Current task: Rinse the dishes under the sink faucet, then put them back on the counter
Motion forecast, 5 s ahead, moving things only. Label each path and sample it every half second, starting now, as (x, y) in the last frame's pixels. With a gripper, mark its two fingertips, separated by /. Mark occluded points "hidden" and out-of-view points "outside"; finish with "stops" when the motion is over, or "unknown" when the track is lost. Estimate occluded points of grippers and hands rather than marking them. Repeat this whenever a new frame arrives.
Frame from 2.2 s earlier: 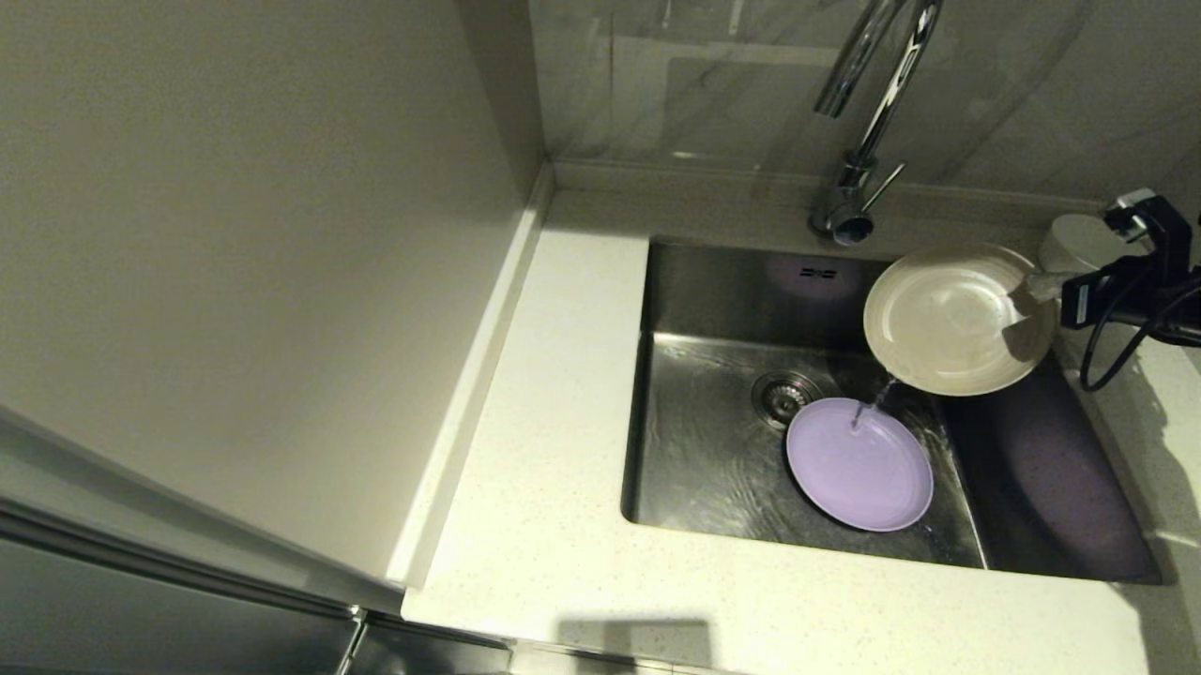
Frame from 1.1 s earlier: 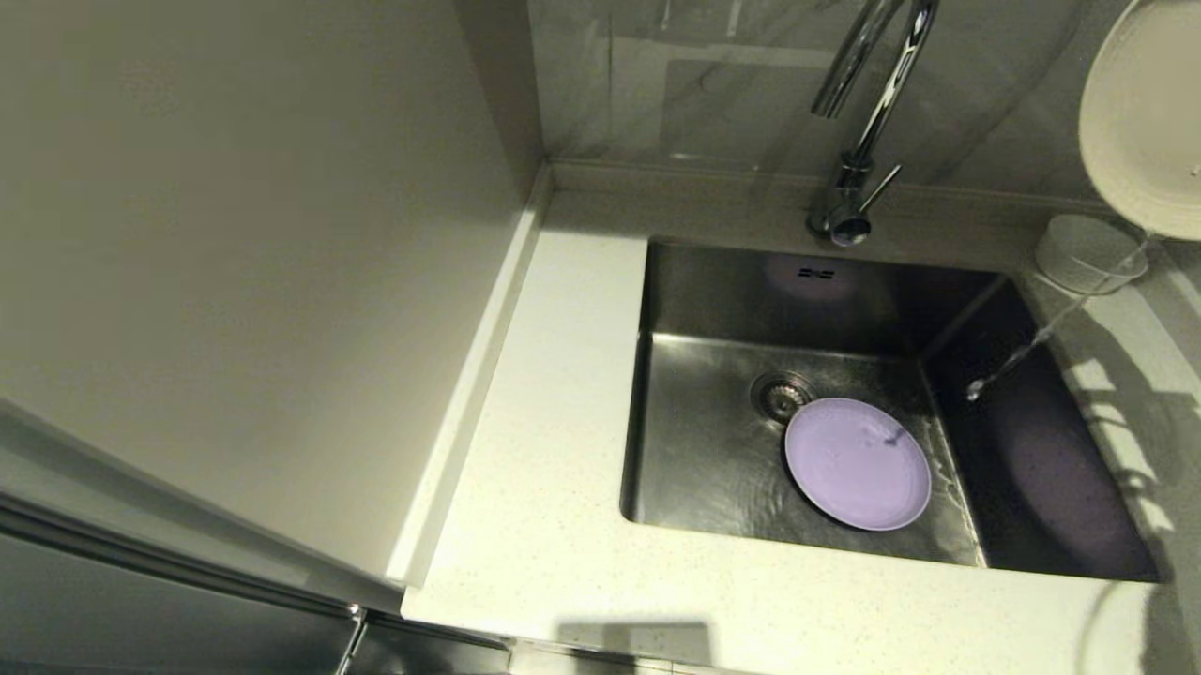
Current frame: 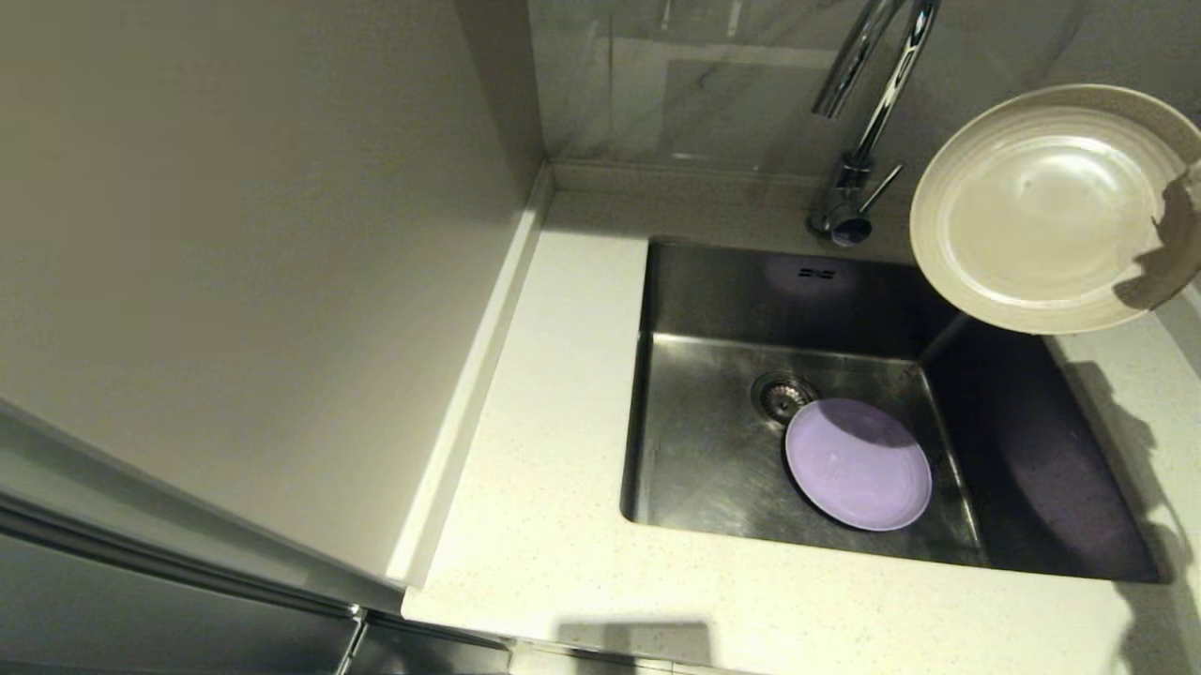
beige plate: (1060, 208) (1085, 295) (1109, 106) (1128, 86) (1156, 69) (1160, 97) (1119, 228) (1115, 249) (1091, 286) (1070, 310) (1106, 150)
robot's right gripper: outside outside outside outside outside outside outside outside outside (1182, 263)/(1185, 261) outside

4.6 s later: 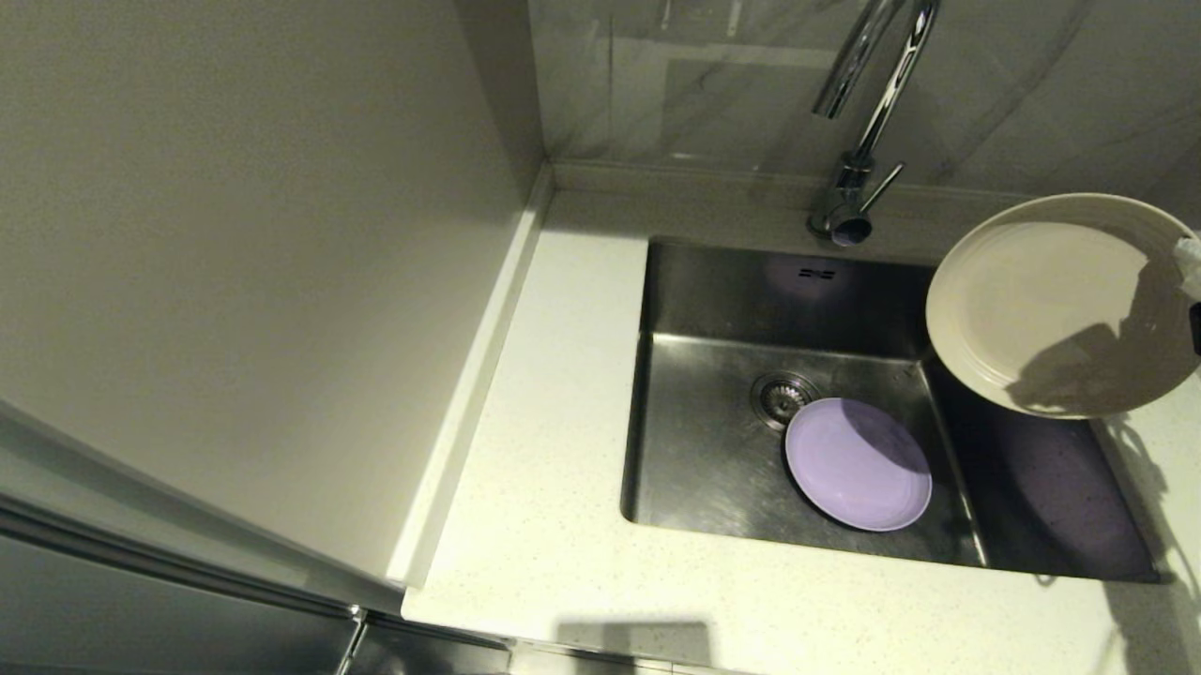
beige plate: (1068, 306) (1116, 125) (1156, 144) (1137, 253) (1166, 33) (1109, 178) (1053, 336) hidden (1102, 352) (1074, 419) (1098, 235)
robot's right gripper: (1187, 251)/(1191, 250) outside outside outside outside outside (1170, 293)/(1173, 292) outside outside outside outside

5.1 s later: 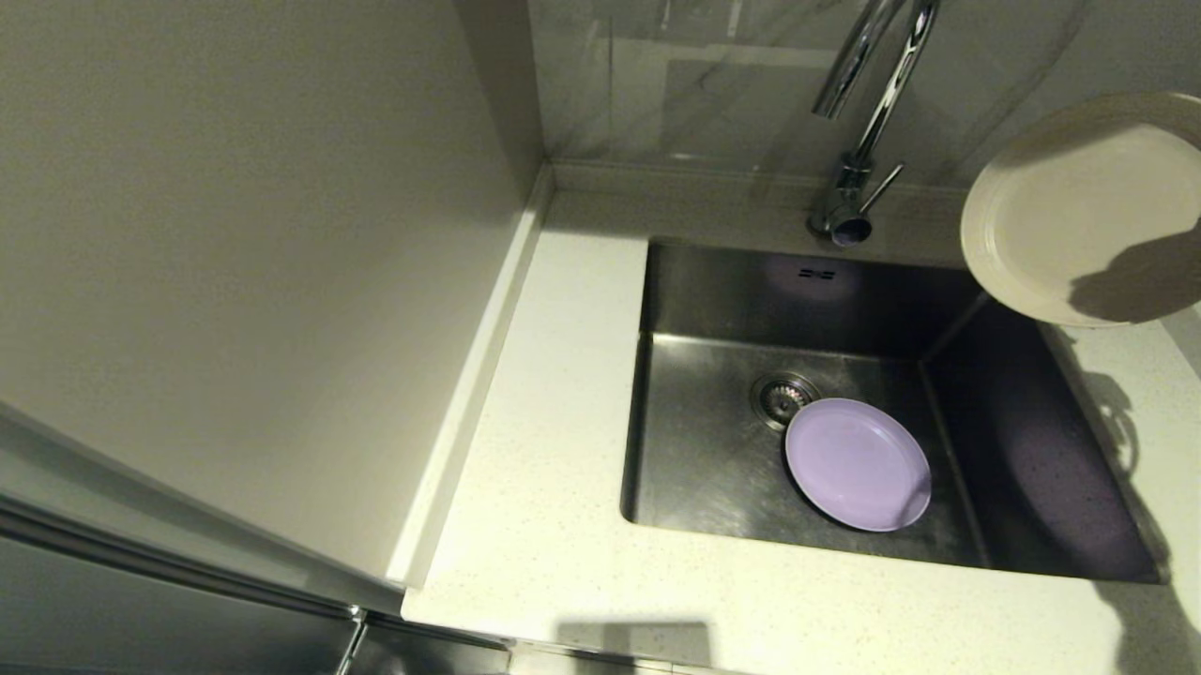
beige plate: (1102, 208) (1112, 349) (1130, 439) (1154, 449) (1182, 465) (1172, 467) (1156, 467) stops
robot's right gripper: outside outside outside outside outside outside outside outside outside outside (1189, 431)/(1192, 431)

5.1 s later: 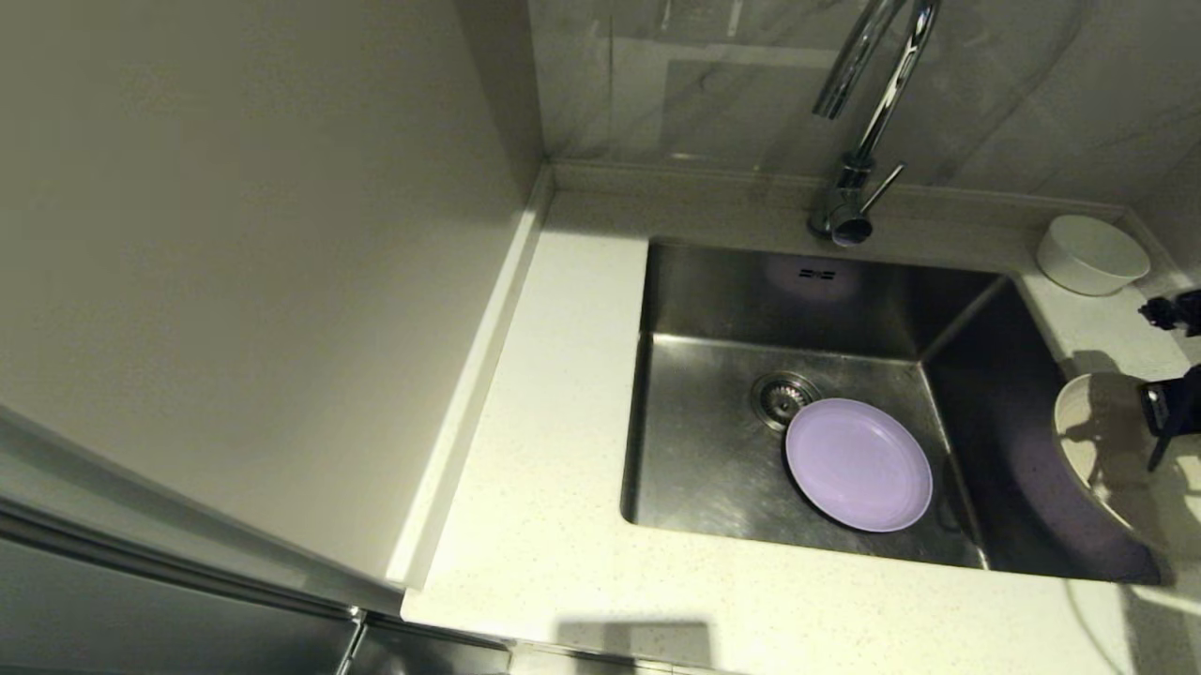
beige plate: (1152, 465) (1159, 438) (1162, 426) stops
robot's right gripper: (1182, 414)/(1185, 414) (1163, 383)/(1166, 383) (1166, 358)/(1168, 358) (1167, 289)/(1170, 289) (1031, 360)/(1034, 359) (938, 431)/(940, 431) (852, 428)/(854, 427) (882, 426)/(911, 406) (897, 449)/(928, 419) (886, 458)/(919, 425) (877, 457)/(910, 423)

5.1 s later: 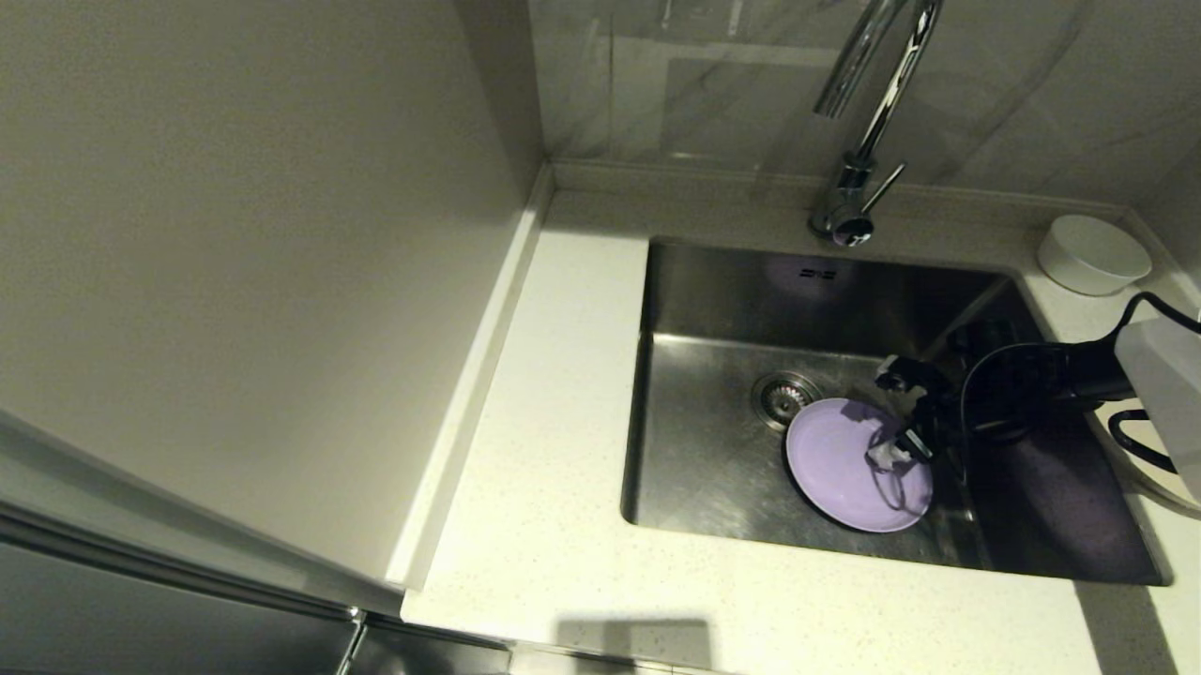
purple plate: (858, 463) (856, 466) (854, 470) (857, 447) (871, 417) (885, 382) (905, 339) (946, 295) (998, 242) (1090, 142) (1134, 83)
robot's right gripper: (877, 458)/(910, 424) (883, 451)/(901, 432) (893, 440)/(894, 438) (902, 410)/(904, 410) (925, 376)/(926, 375) (946, 354)/(947, 354) (975, 303)/(977, 302) (1024, 278)/(1026, 278) (1093, 221)/(1095, 221) outside outside

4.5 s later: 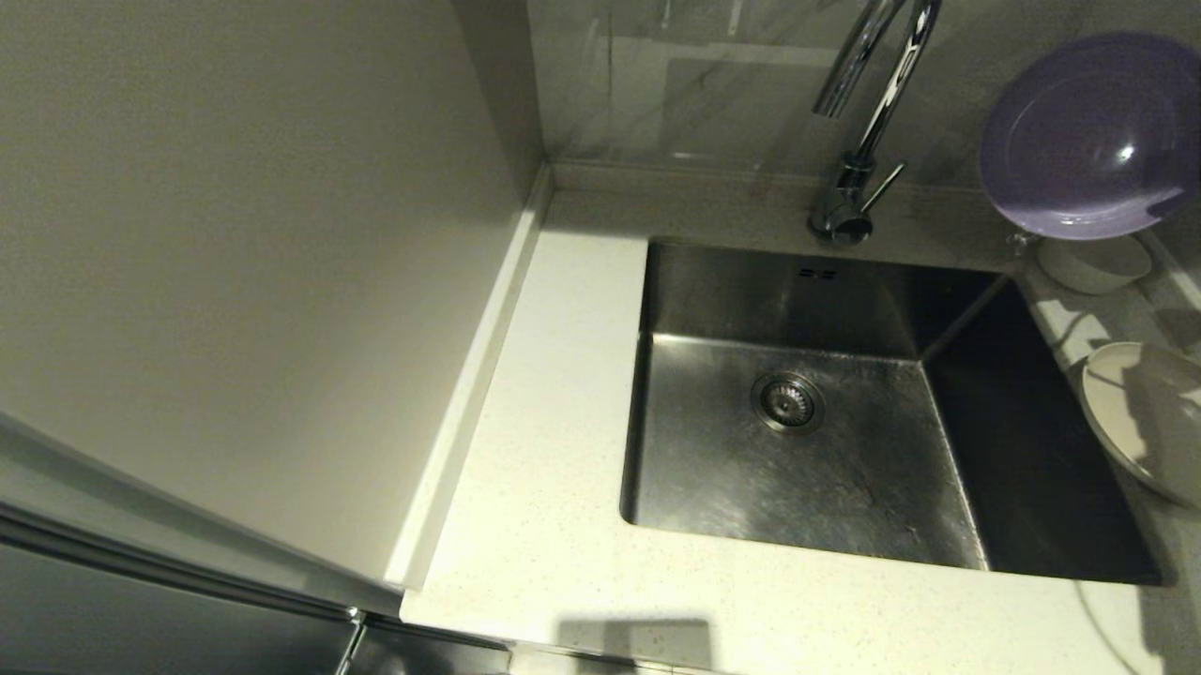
purple plate: (1096, 135) (1136, 79) (1177, 22) (1195, 0) hidden hidden hidden hidden (1115, 263) (1149, 409) (1184, 556)

